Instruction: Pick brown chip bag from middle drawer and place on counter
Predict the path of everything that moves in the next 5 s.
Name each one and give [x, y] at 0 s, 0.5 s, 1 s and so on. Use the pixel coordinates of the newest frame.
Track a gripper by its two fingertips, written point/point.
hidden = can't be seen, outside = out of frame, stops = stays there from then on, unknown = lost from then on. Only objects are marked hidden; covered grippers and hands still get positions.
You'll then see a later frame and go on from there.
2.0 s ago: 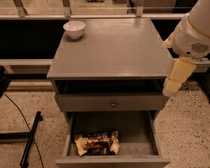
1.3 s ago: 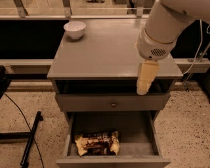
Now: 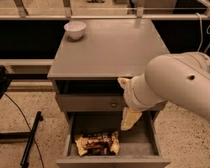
robot gripper with yellow fingers: [118, 79]/[124, 129] [119, 82]/[124, 132] [119, 87]/[122, 134] [119, 90]/[122, 136] [118, 97]/[123, 139] [117, 107]/[125, 147] [117, 114]/[124, 152] [115, 120]/[122, 156] [112, 134]/[121, 163] [110, 142]/[119, 167] [109, 140]/[118, 167]

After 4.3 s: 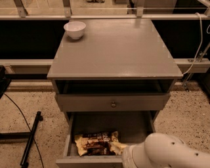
robot gripper with yellow fingers: [110, 143]/[120, 167] [109, 141]/[118, 167] [108, 138]/[116, 167] [110, 120]/[115, 153] [110, 113]/[115, 147] [109, 115]/[113, 147] [105, 120]/[108, 150] [105, 122]/[108, 150] [104, 128]/[105, 144] [102, 132]/[104, 139] [102, 133]/[104, 138]

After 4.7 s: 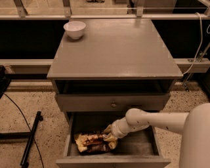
brown chip bag: [96, 141] [94, 141] [94, 142] [94, 141] [94, 137] [94, 143] [95, 139] [97, 133] [98, 119] [99, 103] [102, 87]
robot gripper with yellow fingers: [102, 132]/[104, 139] [102, 133]/[104, 138] [103, 134]/[105, 138] [106, 133]/[107, 138] [108, 129]/[110, 134] [107, 134]/[109, 139] [108, 130]/[111, 135] [112, 122]/[114, 128] [114, 105]/[117, 112] [114, 86]/[118, 93] [117, 70]/[120, 77]

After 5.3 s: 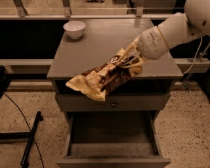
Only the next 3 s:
brown chip bag: [105, 76] [105, 75] [119, 61] [135, 48] [138, 48] [141, 48] [144, 59]
robot gripper with yellow fingers: [119, 60]/[122, 67] [119, 59]/[122, 67] [133, 46]/[135, 54] [147, 33]/[149, 42] [150, 35]/[151, 42] [152, 38]/[153, 43] [152, 29]/[152, 51]

